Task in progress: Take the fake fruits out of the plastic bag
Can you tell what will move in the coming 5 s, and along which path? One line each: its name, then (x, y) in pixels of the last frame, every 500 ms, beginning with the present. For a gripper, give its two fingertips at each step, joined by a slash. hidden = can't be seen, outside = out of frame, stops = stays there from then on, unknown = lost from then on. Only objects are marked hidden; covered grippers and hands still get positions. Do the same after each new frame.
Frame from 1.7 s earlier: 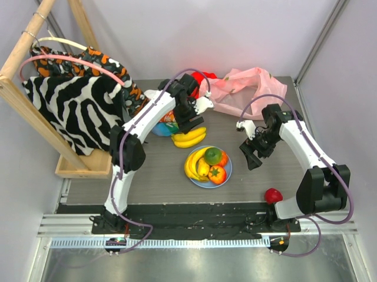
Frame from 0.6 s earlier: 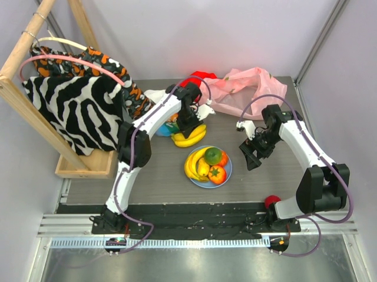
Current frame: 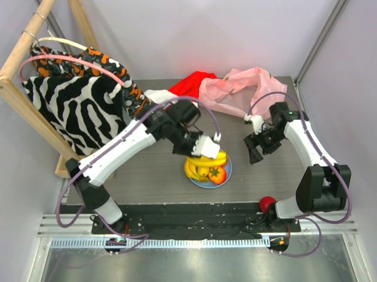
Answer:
yellow two-banana bunch: (207, 158) (208, 165) (208, 173) (200, 187) (182, 204) stops
robot's left gripper: (195, 151)/(193, 156) (198, 156)/(196, 160) (207, 150)/(195, 168) (206, 144)/(197, 164) (189, 136)/(195, 156) (165, 126)/(176, 144) (149, 115)/(163, 131) (149, 108)/(163, 123) (154, 102)/(170, 114) (154, 111)/(171, 121) (147, 111)/(164, 122)
robot's right gripper: (251, 162)/(263, 154) (259, 158)/(274, 153) (259, 161)/(274, 156) (261, 166)/(274, 159) (268, 194)/(274, 180) (260, 201)/(262, 187) (266, 201)/(270, 189) (264, 198)/(264, 197) (273, 169)/(276, 166) (269, 187)/(280, 179) (263, 199)/(271, 190)

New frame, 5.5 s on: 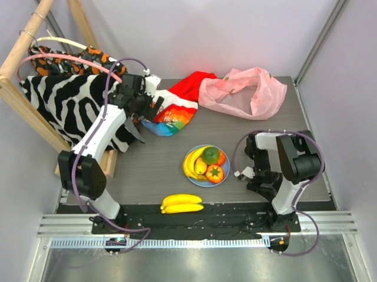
robot's left gripper: (136, 105)/(154, 115) (135, 99)/(153, 110) (141, 97)/(158, 107) (159, 105)/(172, 120) (166, 101)/(177, 117) (162, 100)/(173, 116) (159, 97)/(171, 113) (157, 95)/(169, 112) stops
robot's right gripper: (274, 204)/(281, 194) (282, 198)/(283, 198) (285, 150)/(285, 150) (272, 156)/(283, 151) (278, 188)/(294, 180) (278, 203)/(296, 197) (284, 204)/(294, 201) (293, 196)/(293, 196) (280, 203)/(298, 198) (285, 203)/(295, 201) (288, 183)/(289, 183)

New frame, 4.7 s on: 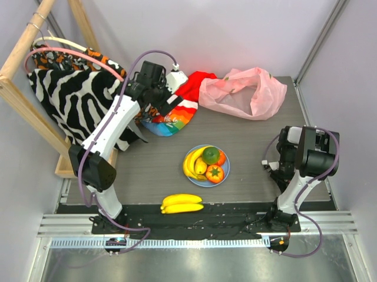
red apple: hidden hidden hidden hidden hidden hidden hidden (248, 149) (207, 151) (194, 154) (197, 155)
robot's left gripper: (156, 93)/(170, 110) (157, 94)/(170, 110) (157, 98)/(170, 114) (157, 94)/(170, 111) (155, 93)/(169, 110) (150, 89)/(165, 106) (151, 89)/(166, 106) (148, 102)/(163, 117) (134, 108)/(153, 119) (123, 107)/(144, 117) (124, 107)/(145, 118)
robot's right gripper: (289, 202)/(292, 201) (280, 178)/(286, 176) (280, 202)/(299, 199) (286, 201)/(296, 200) (286, 206)/(299, 204) (293, 216)/(304, 210) (291, 196)/(301, 191) (245, 162)/(251, 153) (204, 157)/(206, 145) (201, 164)/(200, 152) (204, 168)/(202, 151)

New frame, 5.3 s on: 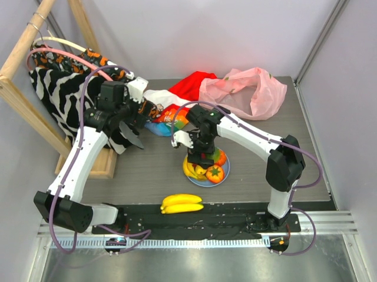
yellow two-banana bunch: (182, 204) (182, 204) (182, 204) (182, 204) (182, 204) (182, 204) (187, 204) (188, 204) (193, 193) (195, 170) (199, 161)
robot's left gripper: (126, 107)/(146, 118) (127, 108)/(146, 119) (145, 141)/(155, 153) (159, 174)/(170, 178) (154, 199)/(167, 198) (165, 202)/(165, 202) (162, 188)/(170, 189) (165, 204)/(174, 205) (172, 197)/(172, 197) (174, 160)/(174, 161) (183, 141)/(183, 141)
robot's right gripper: (204, 168)/(203, 150) (204, 159)/(204, 138) (206, 165)/(209, 144) (216, 154)/(226, 135) (216, 152)/(227, 133) (219, 146)/(231, 130) (215, 148)/(227, 132) (218, 153)/(229, 137) (220, 153)/(232, 138) (225, 115)/(238, 106) (214, 143)/(219, 140)

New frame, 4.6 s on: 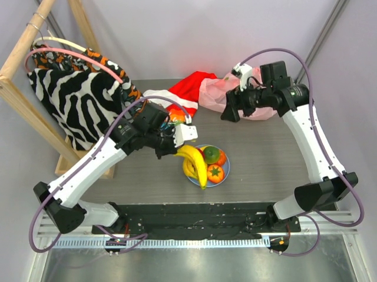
yellow two-banana bunch: (196, 163) (199, 160) (206, 162) (209, 162) (213, 162) (218, 162) (221, 161) stops
robot's left gripper: (177, 152)/(177, 152) (185, 138)/(185, 138) (194, 136)/(194, 137) (198, 138)/(198, 138) (191, 101)/(194, 120) (168, 94)/(178, 111) (166, 95)/(176, 111) (165, 98)/(175, 113) stops
robot's right gripper: (221, 118)/(233, 108) (213, 144)/(218, 142) (207, 143)/(214, 141) (207, 148)/(211, 147) (225, 150)/(230, 152) (226, 151)/(230, 155) (225, 149)/(229, 153) (225, 148)/(229, 152) (224, 149)/(228, 153) (222, 148)/(229, 155) (222, 149)/(231, 157)

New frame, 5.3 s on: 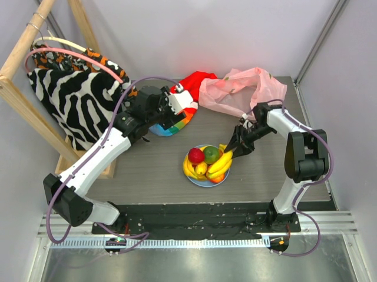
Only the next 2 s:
robot's right gripper: (225, 153)/(230, 157) (224, 153)/(228, 158) (221, 153)/(228, 161) (220, 147)/(233, 160) (252, 116)/(267, 127)

